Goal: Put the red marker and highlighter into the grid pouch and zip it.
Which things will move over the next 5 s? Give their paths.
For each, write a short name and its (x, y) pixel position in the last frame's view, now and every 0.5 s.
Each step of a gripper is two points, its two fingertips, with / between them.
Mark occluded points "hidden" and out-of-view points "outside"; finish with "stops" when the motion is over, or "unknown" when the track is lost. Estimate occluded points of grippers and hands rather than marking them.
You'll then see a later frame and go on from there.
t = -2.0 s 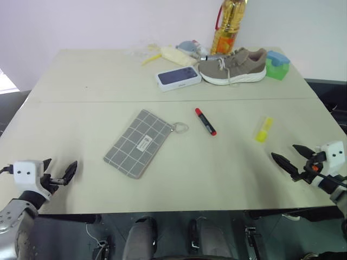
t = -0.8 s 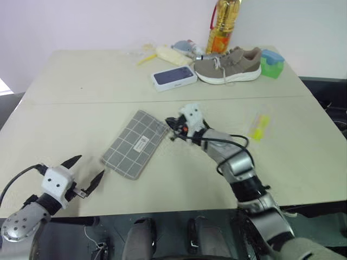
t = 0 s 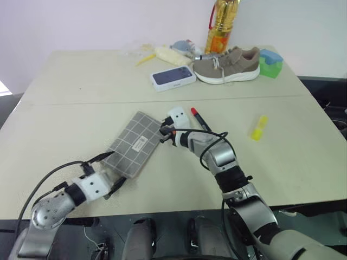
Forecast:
gray grid pouch: (134, 145) (132, 141) (134, 139) (144, 141) (145, 140) (155, 132) (161, 129) (154, 124) (151, 126) (158, 122) (162, 121)
left gripper: (115, 152)/(127, 175) (130, 153)/(127, 160) (132, 149)/(130, 157) (139, 152)/(137, 160) (140, 151)/(138, 159) (149, 139)/(149, 146) (152, 133)/(153, 138) (147, 133)/(149, 138) (145, 135)/(146, 141) (147, 132)/(149, 137) (149, 132)/(151, 136)
right gripper: (159, 129)/(165, 123) (159, 129)/(164, 123) (170, 123)/(181, 116) (173, 134)/(184, 127) (175, 130)/(179, 128) (165, 140)/(167, 138) (160, 146)/(164, 139) (172, 144)/(181, 125) (196, 129)/(206, 118) (205, 127)/(211, 120) (207, 126)/(211, 121)

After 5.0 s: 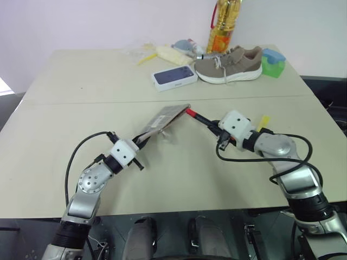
gray grid pouch: (162, 121) (165, 123) (180, 139) (180, 137) (179, 133) (178, 129) (177, 126) (176, 122) (178, 125) (182, 128) (188, 137)
red and black marker: (204, 120) (201, 123) (202, 140) (198, 137) (195, 131) (191, 126) hidden hidden hidden (195, 125) hidden
yellow highlighter: (260, 127) (260, 127) (260, 127) (260, 126) (260, 125) (261, 124) (240, 124) (214, 125) (213, 129) (213, 133) (205, 142)
left gripper: (149, 132)/(151, 136) (152, 135)/(154, 139) (170, 150)/(168, 157) (170, 147)/(168, 153) (169, 143)/(168, 149) (168, 139)/(168, 144) (165, 135)/(165, 140) (162, 131)/(163, 135) (165, 134)/(166, 139) (169, 137)/(169, 143) (176, 146)/(174, 152)
right gripper: (207, 126)/(211, 121) (205, 129)/(209, 123) (200, 141)/(205, 135) (214, 139)/(221, 133) (235, 136)/(244, 129) (256, 133)/(266, 125) (239, 133)/(246, 124) (217, 133)/(222, 123) (217, 136)/(221, 127) (218, 140)/(221, 130) (205, 146)/(208, 135)

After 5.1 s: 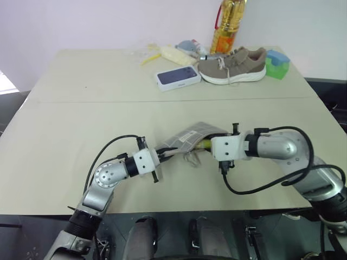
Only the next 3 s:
gray grid pouch: (189, 139) (189, 132) (191, 121) (190, 122) (189, 127) (185, 135) (180, 139)
red and black marker: hidden (201, 126) (202, 116) hidden hidden hidden hidden
yellow highlighter: (203, 144) (199, 133) (195, 120) hidden hidden hidden hidden
left gripper: (178, 148)/(175, 154) (177, 143)/(175, 149) (175, 127)/(177, 131) (173, 128)/(175, 132) (169, 132)/(170, 138) (147, 138)/(154, 149) (120, 141)/(138, 154)
right gripper: (202, 148)/(205, 136) (207, 139)/(214, 113) (187, 136)/(202, 123) (207, 125)/(214, 118) (229, 122)/(233, 118) (239, 137)/(251, 129) (242, 146)/(261, 133)

